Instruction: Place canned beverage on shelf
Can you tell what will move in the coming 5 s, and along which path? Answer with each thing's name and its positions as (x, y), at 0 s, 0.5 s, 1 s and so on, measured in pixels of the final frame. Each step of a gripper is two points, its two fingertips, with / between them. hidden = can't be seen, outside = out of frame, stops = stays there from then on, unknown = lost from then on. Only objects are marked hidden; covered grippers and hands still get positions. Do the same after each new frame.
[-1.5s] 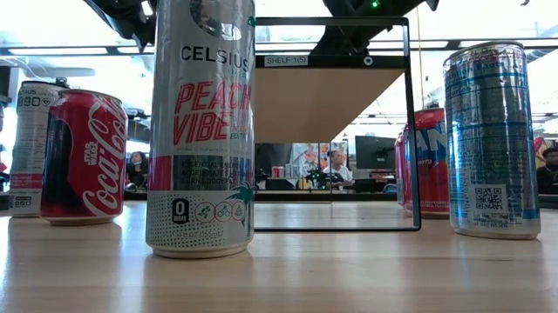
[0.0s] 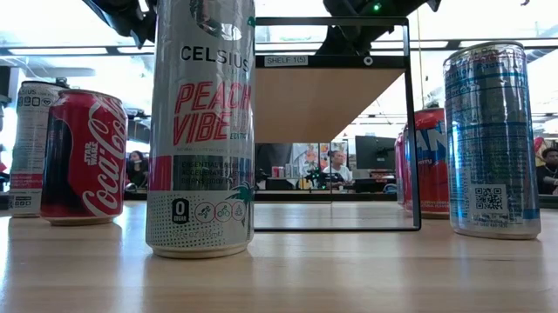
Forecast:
robot's left gripper: (258, 88)/(258, 88) (258, 78)/(258, 78) (255, 79)/(255, 79) (254, 80)/(254, 80) (253, 82)/(253, 82) (253, 83)/(253, 83) (246, 67)/(246, 67) (245, 81)/(245, 81) (245, 83)/(245, 83) (246, 86)/(246, 86) (247, 91)/(247, 91)
robot's right gripper: (310, 69)/(310, 70) (311, 70)/(311, 70) (312, 72)/(312, 72) (312, 72)/(312, 72) (312, 72)/(312, 72) (312, 72)/(312, 72) (301, 79)/(301, 79) (290, 89)/(290, 89) (283, 94)/(283, 94) (279, 93)/(279, 93) (278, 93)/(278, 93)

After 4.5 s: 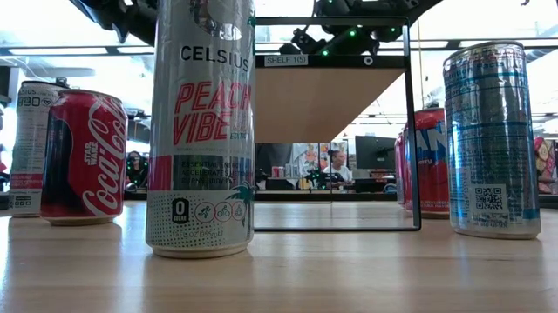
robot's left gripper: (246, 86)/(246, 86) (247, 91)/(247, 91) (244, 92)/(244, 92) (244, 92)/(244, 92) (244, 92)/(244, 92) (241, 97)/(241, 97) stops

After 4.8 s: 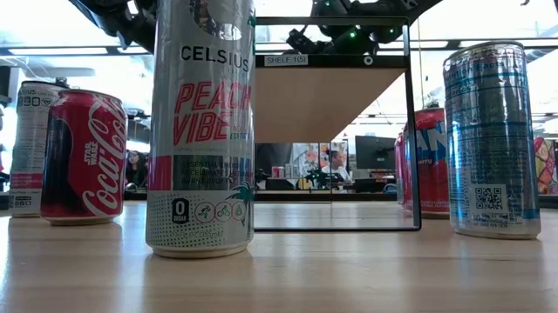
robot's right gripper: (275, 96)/(275, 96) (279, 94)/(279, 94) (288, 96)/(288, 96) (286, 100)/(287, 100) (282, 99)/(283, 99) (280, 98)/(280, 98) (278, 97)/(278, 97) (278, 97)/(278, 97) (279, 102)/(280, 102) (279, 106)/(279, 106) (281, 107)/(281, 107)

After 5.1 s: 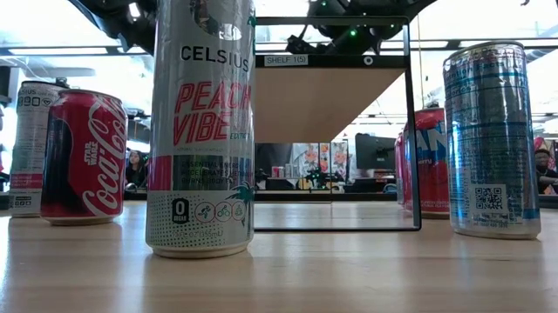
robot's left gripper: (238, 100)/(238, 100) (246, 100)/(246, 100) (246, 99)/(246, 99) (242, 102)/(242, 102) (244, 100)/(244, 100) (244, 100)/(244, 100) (247, 100)/(247, 100) (247, 104)/(247, 104) (242, 105)/(242, 105) (252, 102)/(252, 102) (253, 100)/(253, 100)
robot's right gripper: (283, 106)/(283, 106) (279, 102)/(280, 102) (278, 100)/(278, 100) (284, 100)/(284, 100) (277, 99)/(277, 99) (281, 98)/(281, 98) (286, 101)/(286, 101) (285, 102)/(285, 102) (283, 103)/(283, 103) (279, 99)/(279, 99) (266, 94)/(266, 94)

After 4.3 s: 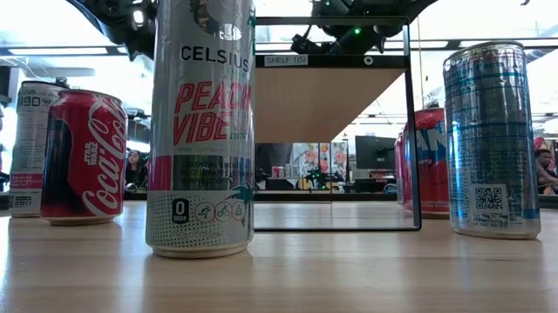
robot's left gripper: (251, 103)/(251, 103) (253, 100)/(253, 100) (252, 104)/(252, 104) (251, 110)/(251, 110) (250, 111)/(250, 111) (261, 95)/(261, 95) (258, 105)/(258, 105) (255, 105)/(255, 105) (255, 94)/(255, 94) (256, 48)/(256, 48) (260, 11)/(260, 11)
robot's right gripper: (287, 104)/(287, 104) (268, 96)/(268, 96) (264, 92)/(264, 92) (265, 100)/(265, 100) (269, 100)/(269, 100) (286, 112)/(286, 112) (286, 113)/(287, 113) (286, 113)/(286, 113) (292, 100)/(292, 100) (302, 66)/(302, 66) (321, 24)/(321, 24)

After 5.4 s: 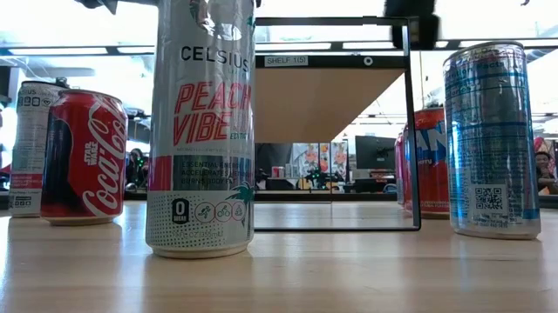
robot's left gripper: (262, 5)/(262, 5) outside outside outside outside stops
robot's right gripper: (394, 20)/(394, 20) outside outside outside outside outside outside outside outside outside outside

